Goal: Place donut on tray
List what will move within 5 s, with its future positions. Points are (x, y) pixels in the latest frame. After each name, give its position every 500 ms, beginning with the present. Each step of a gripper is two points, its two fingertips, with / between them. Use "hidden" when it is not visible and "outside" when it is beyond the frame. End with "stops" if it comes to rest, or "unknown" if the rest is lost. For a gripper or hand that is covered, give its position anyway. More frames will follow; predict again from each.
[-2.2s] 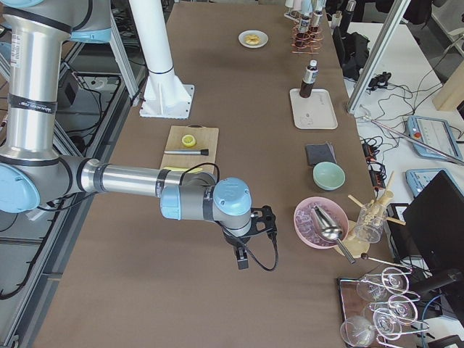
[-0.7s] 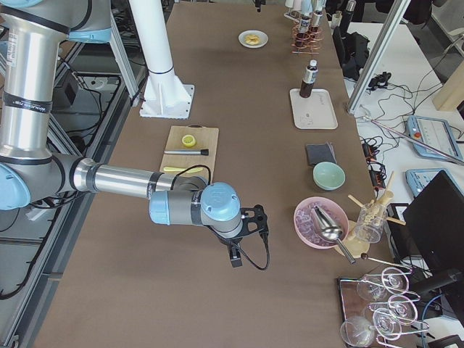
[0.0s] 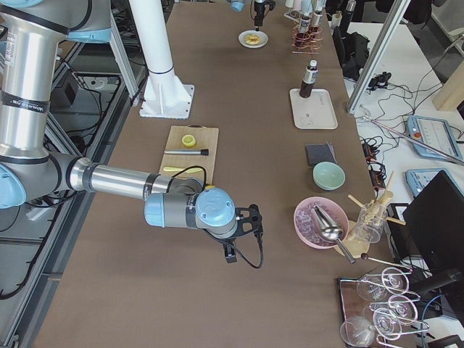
white plate: (253, 39) (253, 40) (252, 41) (252, 41) (252, 41) (252, 42) (251, 43) (251, 45) (249, 48) (243, 57) (238, 66)
golden donut: (252, 40) (251, 41) (251, 41) (251, 42) (251, 42) (251, 43) (250, 43) (249, 45) (248, 48) (243, 57) (238, 66)
robot's left gripper: (261, 26)/(257, 31) (258, 33)/(255, 37) (258, 34)/(255, 36) (259, 33)/(256, 35) (258, 34)/(257, 36) (257, 35)/(256, 36) (255, 36)/(255, 36) (255, 36)/(255, 36) (250, 38)/(250, 38) (247, 51)/(247, 51) (240, 61)/(240, 61)
robot's right gripper: (229, 227)/(233, 254) (225, 225)/(228, 252) (224, 225)/(227, 252) (223, 225)/(225, 252) (221, 224)/(223, 251) (220, 224)/(222, 251) (222, 220)/(225, 247) (247, 193)/(247, 219) (259, 166)/(257, 190) (249, 135)/(247, 157) (246, 118)/(245, 139)

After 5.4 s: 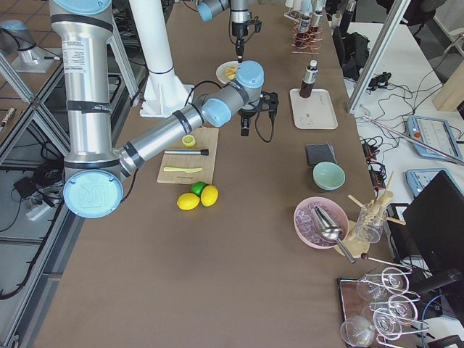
white plate: (233, 72) (238, 83) (241, 87) (241, 87) (241, 87) (242, 87) (242, 88) (243, 88) (259, 92) (291, 100) (310, 107)
golden donut: (234, 73) (239, 83) (241, 87) (241, 88) (241, 88) (242, 88) (243, 88) (244, 89) (260, 93) (293, 102) (313, 109)
robot's left gripper: (240, 68)/(240, 68) (239, 75)/(239, 75) (238, 75)/(238, 75) (238, 74)/(238, 74) (238, 74)/(238, 74) (238, 73)/(238, 73) (239, 71)/(237, 75) (239, 62)/(237, 67) (238, 51)/(236, 55) (242, 45)/(241, 50) (246, 44)/(245, 50)
robot's right gripper: (246, 103)/(244, 123) (245, 91)/(243, 109) (241, 91)/(239, 103) (238, 92)/(237, 103) (237, 95)/(236, 99) (236, 96)/(236, 97) (235, 95)/(235, 96) (236, 98)/(236, 99) (257, 103)/(257, 104) (285, 108)/(284, 109) (300, 113)/(299, 113)

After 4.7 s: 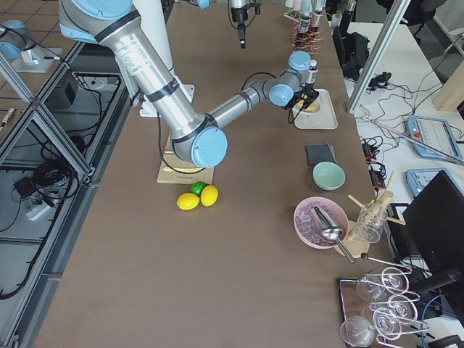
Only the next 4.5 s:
white plate: (304, 104) (315, 109) stops
golden donut: (307, 106) (318, 111) stops
robot's left gripper: (244, 44)/(244, 49) (247, 45)/(247, 51) (250, 45)/(250, 51) (250, 45)/(250, 52) (254, 37)/(253, 46) (266, 19)/(263, 28) (271, 6)/(267, 13) (269, 2)/(265, 9) outside/(263, 2) outside
robot's right gripper: (294, 111)/(293, 112) (300, 113)/(299, 113) (300, 114)/(299, 114) (302, 108)/(297, 111) (301, 101)/(290, 113) (299, 124)/(294, 141) (298, 164)/(298, 185) (291, 196)/(296, 222) (278, 211)/(283, 237) (275, 211)/(280, 237)

